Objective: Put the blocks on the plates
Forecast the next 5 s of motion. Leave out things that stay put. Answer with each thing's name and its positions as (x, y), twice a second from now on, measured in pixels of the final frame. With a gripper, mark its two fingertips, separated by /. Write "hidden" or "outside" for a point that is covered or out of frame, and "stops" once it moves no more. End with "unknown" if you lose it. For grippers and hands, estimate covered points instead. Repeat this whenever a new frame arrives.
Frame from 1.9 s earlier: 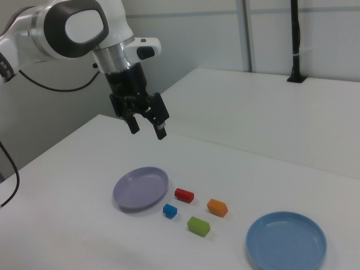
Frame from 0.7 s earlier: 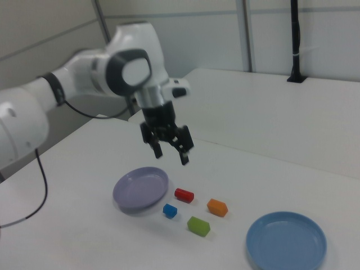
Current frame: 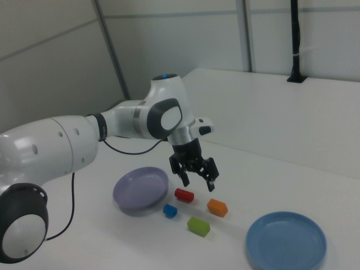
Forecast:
orange block: (217, 208) (216, 207) (215, 207) (220, 209) (247, 216) (274, 224) (280, 225) stops
green block: (199, 226) (199, 226) (199, 226) (199, 226) (199, 226) (199, 226) (199, 226) (198, 226) (197, 226) (196, 226) (188, 209)
gripper: (211, 189)/(188, 185) (219, 197)/(196, 194) (225, 207)/(203, 205) (223, 208)/(210, 207) (244, 190)/(230, 189) (285, 226)/(269, 221) (281, 221)/(260, 215) (222, 207)/(198, 204) (208, 223)/(184, 221) (208, 227)/(186, 226) (204, 214)/(187, 214)

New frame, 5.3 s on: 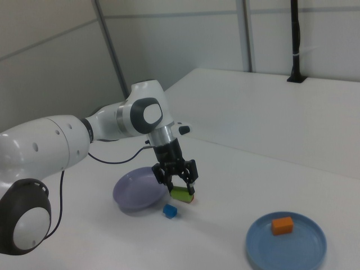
green block: (182, 195) (211, 210) (241, 226) (271, 241) stops
red cylinder block: (184, 195) (184, 195) (184, 195) (184, 195) (184, 195) (182, 193) (174, 185) (166, 176) (158, 171) (152, 178) (147, 184)
gripper: (192, 194)/(175, 195) (247, 203)/(228, 200) (278, 239)/(258, 234) (272, 216)/(246, 211) (208, 184)/(187, 183) (194, 194)/(174, 191) (188, 197)/(170, 195) (188, 189)/(174, 186) (161, 174)/(147, 172) (153, 176)/(134, 175) (164, 191)/(142, 191)

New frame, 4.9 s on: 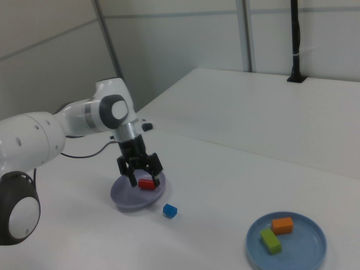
blue cube: (170, 211) (171, 211) (171, 211) (172, 211) (164, 205) (156, 200) (147, 194) stops
gripper: (158, 186)/(137, 186) (177, 206)/(156, 205) (183, 215)/(162, 214) (179, 212)/(169, 211) (163, 188)/(153, 188) (150, 182)/(136, 181) (165, 152)/(144, 151) (191, 163)/(169, 158) (175, 161)/(153, 154) (174, 149)/(152, 141) (162, 131)/(140, 123)

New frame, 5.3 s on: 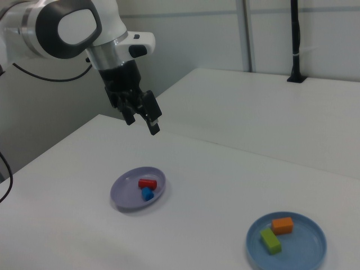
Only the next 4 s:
gripper: (155, 132)/(133, 123) (148, 134)/(125, 125) (148, 134)/(125, 125) (150, 133)/(124, 127) (153, 133)/(127, 129) (153, 134)/(127, 130) stops

